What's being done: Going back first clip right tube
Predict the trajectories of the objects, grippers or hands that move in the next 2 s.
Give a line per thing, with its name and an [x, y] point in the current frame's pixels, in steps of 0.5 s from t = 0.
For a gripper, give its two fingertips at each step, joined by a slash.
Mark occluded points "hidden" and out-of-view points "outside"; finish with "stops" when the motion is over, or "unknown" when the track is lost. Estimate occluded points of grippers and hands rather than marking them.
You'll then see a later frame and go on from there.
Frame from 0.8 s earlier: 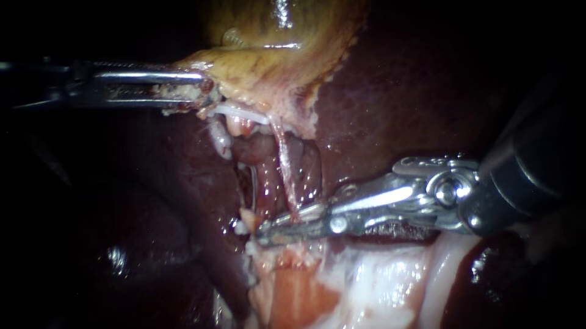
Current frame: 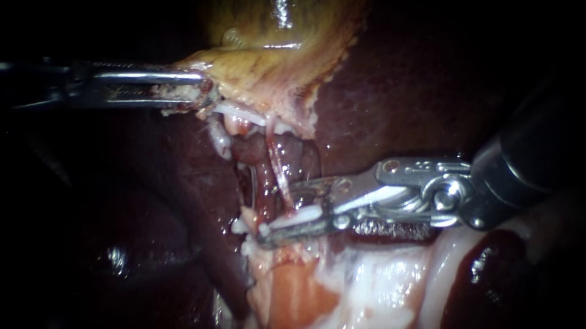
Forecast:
white surgical clip: [293, 219] [313, 230] [303, 233] [292, 235] [294, 237]
thin red tube (cystic artery): [277, 168] [292, 173] [288, 175] [287, 177] [293, 180]
left gripper: [211, 80]/[209, 101] [211, 79]/[209, 100] [209, 78]/[207, 100] [216, 81]/[214, 102] [229, 86]/[227, 107]
right gripper: [275, 194]/[260, 242] [307, 203]/[291, 258] [326, 187]/[318, 245] [339, 168]/[337, 227] [353, 158]/[351, 216]

